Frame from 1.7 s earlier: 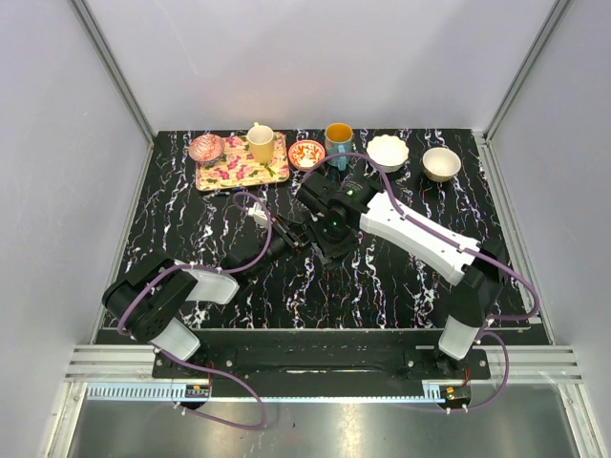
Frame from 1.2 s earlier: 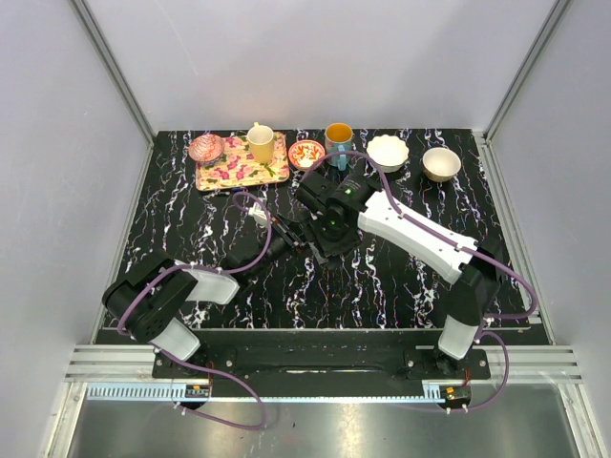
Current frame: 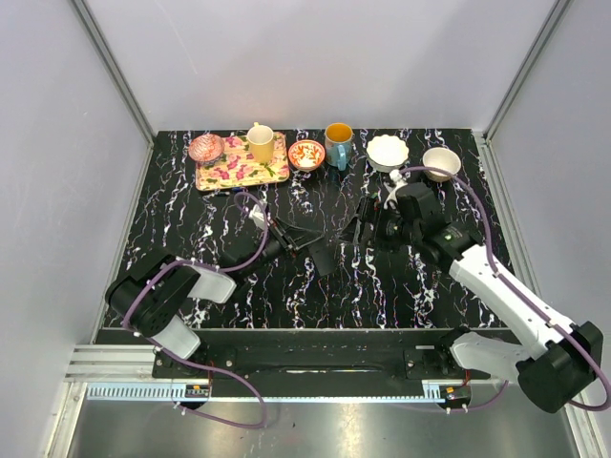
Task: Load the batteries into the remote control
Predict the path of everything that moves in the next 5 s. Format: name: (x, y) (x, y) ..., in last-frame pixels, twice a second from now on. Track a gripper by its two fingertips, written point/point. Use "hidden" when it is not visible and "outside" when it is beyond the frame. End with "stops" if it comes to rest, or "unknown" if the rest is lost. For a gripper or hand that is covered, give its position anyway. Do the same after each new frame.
right gripper: (339, 238)/(358, 247) (328, 247)/(340, 255) (318, 257)/(323, 263) (318, 259)/(322, 265) (318, 261)/(321, 266) (319, 262)/(321, 267) (319, 263)/(321, 268) (320, 260)/(321, 265) (322, 257)/(320, 263) (321, 252)/(321, 258) (321, 249)/(321, 255)

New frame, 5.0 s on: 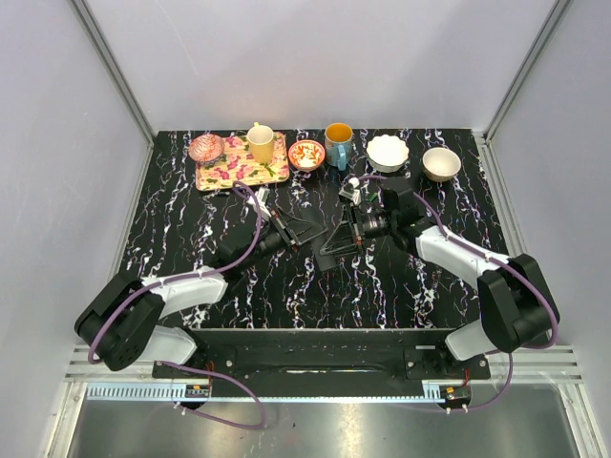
black remote control: (318, 239) (325, 245) (326, 253) (326, 251) (326, 249) (344, 223) (362, 197) (384, 234) (389, 237) stops
left gripper: (323, 225)/(327, 230) (323, 230)/(327, 240) (325, 238)/(328, 249) (323, 236)/(326, 247) (324, 234)/(327, 244) (304, 222)/(305, 232) (283, 210)/(282, 219) (270, 237)/(261, 252) (272, 248)/(262, 263) (273, 250)/(263, 265) (275, 252)/(263, 266)
right gripper: (321, 249)/(321, 255) (326, 242)/(326, 248) (328, 250)/(329, 255) (325, 248)/(326, 253) (318, 254)/(316, 262) (337, 240)/(341, 245) (356, 224)/(367, 228) (374, 240)/(397, 239) (378, 245)/(401, 242) stops

